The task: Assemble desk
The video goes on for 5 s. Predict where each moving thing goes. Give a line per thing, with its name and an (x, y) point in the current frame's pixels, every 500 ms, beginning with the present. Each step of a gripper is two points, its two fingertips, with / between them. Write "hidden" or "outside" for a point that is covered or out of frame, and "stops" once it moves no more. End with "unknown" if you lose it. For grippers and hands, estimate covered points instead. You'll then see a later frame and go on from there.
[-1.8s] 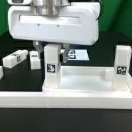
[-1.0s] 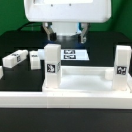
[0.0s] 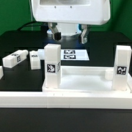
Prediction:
white desk top: (87, 81) (87, 81) (87, 81) (87, 81) (87, 81) (87, 81) (87, 81) (87, 81) (86, 79) (86, 79) (81, 77)
gripper: (59, 40)/(80, 43) (63, 42)/(79, 46) (70, 44)/(79, 49) (75, 49)/(78, 56) (75, 52)/(80, 59) (75, 60)/(79, 69) (74, 64)/(78, 74) (74, 67)/(77, 73) (73, 70)/(74, 71) (72, 69)/(73, 71) (64, 67)/(65, 68)

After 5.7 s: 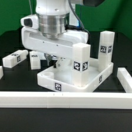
white desk top: (75, 74) (75, 73) (77, 72) (77, 70) (72, 70) (65, 70) (61, 71) (73, 78) (82, 80) stops
white desk leg: (35, 60) (35, 60) (35, 60) (35, 60) (33, 60) (30, 60) (27, 59) stops
gripper: (53, 66)/(55, 67) (52, 67)/(54, 67) (52, 67)/(54, 67) (56, 70)/(57, 70) (59, 72)/(60, 71) (62, 75)/(63, 74) (66, 78)/(66, 77) (80, 85)/(80, 84) (86, 89)/(86, 88) (85, 87)/(85, 86) (80, 82)/(81, 71)

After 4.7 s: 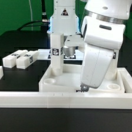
gripper: (85, 87)/(85, 81) (73, 72)/(76, 60) (63, 42)/(69, 36) (49, 44)/(66, 40) (8, 32)/(33, 30) (9, 31)/(35, 33) (3, 36)/(25, 36) (2, 39)/(23, 38) (5, 43)/(25, 43) (6, 44)/(24, 45) (7, 49)/(25, 50)

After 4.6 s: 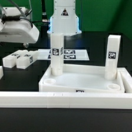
white desk leg: (27, 59) (27, 59) (27, 59) (27, 59) (27, 59) (27, 59) (27, 59) (28, 60) (28, 60) (26, 55) (21, 46)
gripper: (6, 45)/(24, 46) (8, 51)/(26, 52) (10, 54)/(28, 56) (13, 56)/(31, 58) (15, 58)/(33, 61) (14, 60)/(33, 63) (14, 62)/(32, 65) (15, 62)/(32, 65) (20, 63)/(28, 64) (17, 62)/(25, 63) (14, 47)/(22, 48)

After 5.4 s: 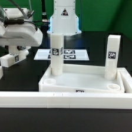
white desk leg: (19, 46) (17, 31) (15, 37) (16, 43) (21, 46) (57, 42) (80, 43) (98, 46) (104, 49) (111, 53) (117, 56)
gripper: (11, 48)/(20, 49) (7, 31)/(17, 31) (1, 31)/(12, 31) (8, 31)/(20, 32) (13, 31)/(25, 32) (49, 24)/(63, 24) (71, 26)/(85, 25) (91, 28)/(105, 27) (103, 31)/(117, 30) (103, 35)/(117, 34) (112, 36)/(126, 36)

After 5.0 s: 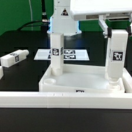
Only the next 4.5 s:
white desk leg: (117, 56) (118, 58) (119, 58) (119, 59) (119, 62) (119, 65) (119, 66) stops
gripper: (112, 36)/(126, 36) (112, 38)/(125, 37) (114, 39)/(128, 38) (114, 39)/(128, 38) (114, 41)/(127, 41) (114, 47)/(127, 47) (115, 47)/(128, 47) (108, 48)/outside (108, 40)/outside (108, 43)/outside

